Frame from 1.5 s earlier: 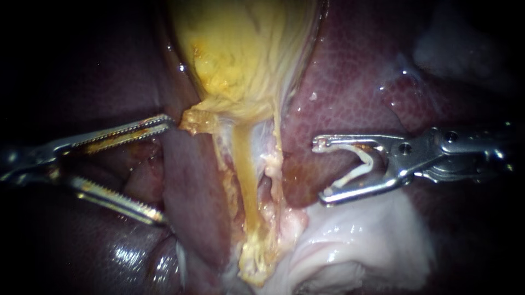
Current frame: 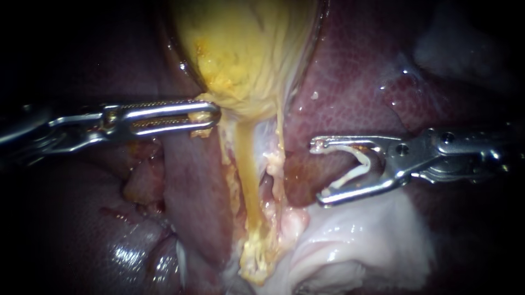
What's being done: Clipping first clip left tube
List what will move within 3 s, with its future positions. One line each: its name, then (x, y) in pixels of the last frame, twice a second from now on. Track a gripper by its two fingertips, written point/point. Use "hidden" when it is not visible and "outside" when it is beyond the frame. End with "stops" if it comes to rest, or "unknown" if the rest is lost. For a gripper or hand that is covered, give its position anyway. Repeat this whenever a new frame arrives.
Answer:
white surgical clip: (349, 169) (317, 186) (286, 204) (260, 222) (253, 240) (236, 245) (240, 240)
yellow gallbladder: (245, 54) (241, 53) (238, 53) (235, 52) (237, 52) (242, 54) (241, 54)
yellow duct tube: (249, 179) (242, 177) (235, 176) (230, 176) (230, 180) (236, 183) (239, 182)
left gripper: (217, 107)/(219, 116) (204, 110)/(207, 118) (192, 113)/(194, 121) (183, 112)/(186, 120) (192, 104)/(195, 112) (208, 108)/(211, 117) (205, 109)/(208, 117)
right gripper: (312, 144)/(320, 201) (286, 163)/(290, 217) (261, 182)/(260, 232) (237, 202)/(236, 250) (222, 223)/(233, 269) (208, 234)/(219, 268) (214, 241)/(218, 250)

